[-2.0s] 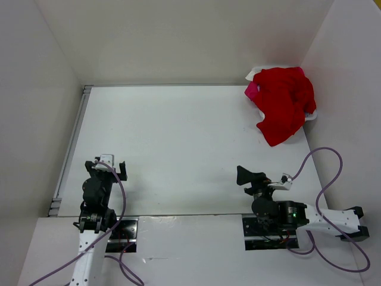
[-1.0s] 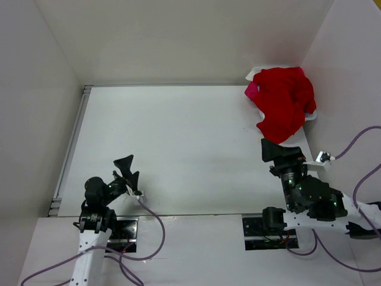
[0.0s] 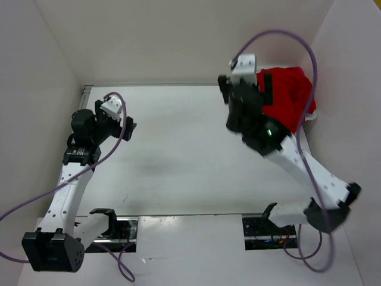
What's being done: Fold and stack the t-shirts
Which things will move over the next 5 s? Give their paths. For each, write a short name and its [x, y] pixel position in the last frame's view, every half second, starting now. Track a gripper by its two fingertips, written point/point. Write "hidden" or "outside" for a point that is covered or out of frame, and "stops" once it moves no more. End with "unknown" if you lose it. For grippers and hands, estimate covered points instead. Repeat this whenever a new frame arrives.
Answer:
red t-shirt: [284, 102] [284, 102] [284, 102] [279, 94] [236, 96] [189, 146] [189, 160] [187, 159] [185, 159] [184, 157] [191, 125]
robot's left gripper: [118, 112]/[136, 123] [123, 123]/[140, 132] [124, 126]/[140, 136] [123, 129]/[140, 139] [115, 125]/[134, 133] [95, 114]/[118, 121] [93, 125]/[116, 129] [80, 129]/[104, 127] [81, 131]/[105, 129] [83, 130]/[106, 129] [120, 114]/[138, 124]
robot's right gripper: [238, 85]/[266, 83] [254, 75]/[274, 79] [270, 92]/[271, 92] [280, 70]/[280, 70] [243, 39]/[243, 39] [191, 88]/[213, 86] [163, 128]/[182, 121] [145, 146]/[160, 137] [149, 147]/[149, 147] [150, 111]/[150, 111] [220, 75]/[220, 75]

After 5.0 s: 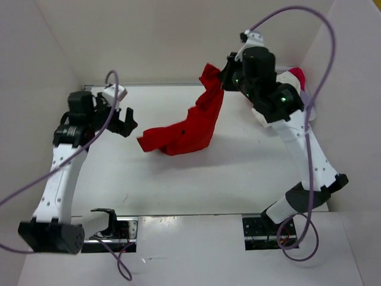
red t-shirt: [192, 123] [196, 142] [199, 139] [202, 137] [198, 145] [189, 153] [185, 151] [188, 147] stops
robot's left gripper: [120, 114]/[138, 124] [161, 145]/[170, 159] [164, 155]/[171, 171] [174, 168]/[175, 170] [157, 146]/[157, 146] [147, 98]/[147, 98] [158, 81]/[167, 88] [133, 109]/[146, 124] [146, 142]/[155, 156] [154, 152]/[157, 157] [148, 152]/[148, 152]
robot's right gripper: [220, 75]/[220, 75] [225, 113]/[225, 113] [223, 91]/[223, 91] [231, 98]/[231, 98] [232, 105]/[232, 105] [231, 130]/[231, 130] [223, 100]/[236, 104] [188, 132]/[208, 128] [173, 209]/[185, 203] [176, 214]/[185, 210] [187, 206]/[187, 206]

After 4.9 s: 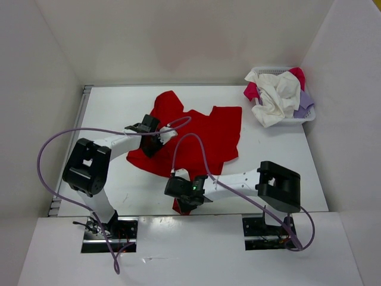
red t-shirt: [188, 147] [182, 147] [181, 147] [180, 147] [180, 147] [180, 147] [179, 146] [177, 146] [174, 145] stops
robot's left gripper: [153, 154]/[153, 154] [140, 147]/[144, 151] [141, 156]/[147, 162] [141, 149]/[146, 153] [143, 152]/[148, 156] [145, 155]/[145, 155] [133, 140]/[133, 140] [119, 142]/[119, 142] [104, 137]/[104, 137] [105, 136]/[105, 136] [110, 144]/[110, 144]
robot's right gripper: [184, 209]/[184, 209] [192, 190]/[192, 190] [177, 201]/[182, 199] [175, 202]/[180, 200] [175, 203]/[179, 201] [176, 204]/[180, 202] [166, 209]/[174, 203] [162, 210]/[169, 205] [177, 188]/[177, 188] [199, 184]/[199, 184] [201, 204]/[204, 205]

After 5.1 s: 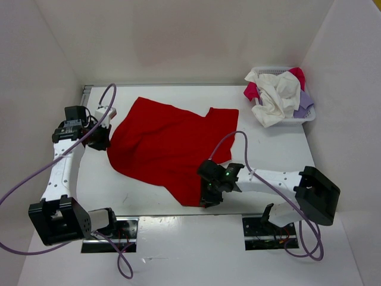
red t-shirt: [173, 147] [173, 147] [173, 146] [164, 134] [154, 131] [157, 140] [173, 139] [177, 133] [178, 135] stops
robot's left gripper: [110, 144]/[110, 144] [110, 145]/[110, 145] [110, 146]/[110, 146] [91, 105]/[91, 105] [18, 77]/[18, 77] [46, 71]/[46, 71] [103, 93]/[103, 93] [116, 104]/[116, 104] [115, 120]/[115, 120] [113, 128]/[113, 128] [101, 134]/[113, 136]
robot's right gripper: [199, 205]/[205, 206] [198, 205]/[210, 206] [198, 204]/[198, 204] [197, 128]/[197, 128] [261, 90]/[261, 90] [259, 54]/[259, 54] [225, 69]/[225, 69] [218, 83]/[218, 83] [230, 102]/[230, 102] [228, 122]/[228, 122] [223, 134]/[237, 138]

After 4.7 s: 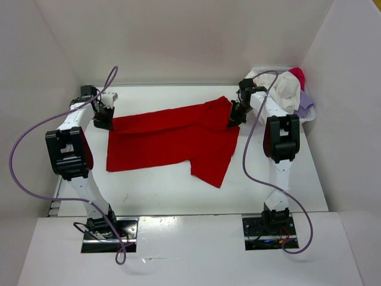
red t-shirt: [179, 137] [179, 137] [179, 137] [179, 137] [178, 135] [178, 128] [178, 125] stops
robot's left gripper: [112, 130]/[112, 130] [94, 140]/[107, 143] [99, 166]/[111, 169] [109, 170]/[110, 170] [109, 159]/[109, 159] [105, 139]/[105, 139] [109, 140]/[109, 140] [109, 140]/[109, 140] [103, 122]/[104, 122] [108, 149]/[114, 149] [118, 146]/[118, 146]
robot's right gripper: [227, 127]/[228, 127] [219, 142]/[235, 145] [212, 175]/[227, 180] [211, 180]/[215, 181] [219, 165]/[219, 165] [224, 121]/[224, 121] [219, 103]/[219, 103] [217, 108]/[219, 108] [217, 106]/[228, 108] [228, 130]/[242, 134] [231, 134]/[233, 135]

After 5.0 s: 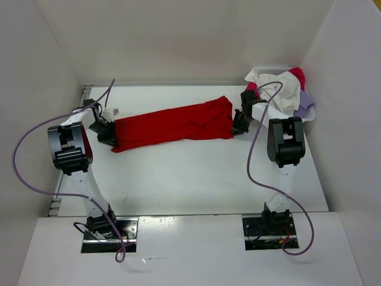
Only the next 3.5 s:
red t-shirt: [179, 124] [178, 141] [176, 148] [175, 150] [168, 144] [160, 138] stops
robot's left gripper: [118, 146]/[118, 146] [109, 161]/[109, 161] [90, 158]/[103, 162] [107, 148]/[118, 153] [105, 163]/[105, 163] [113, 171]/[116, 172] [112, 173]/[115, 174] [111, 166]/[118, 170]
robot's right gripper: [231, 134]/[233, 135] [239, 149]/[239, 149] [238, 151]/[238, 151] [236, 150]/[237, 150] [226, 125]/[226, 126] [207, 95]/[224, 98] [166, 152]/[186, 149] [136, 187]/[152, 186]

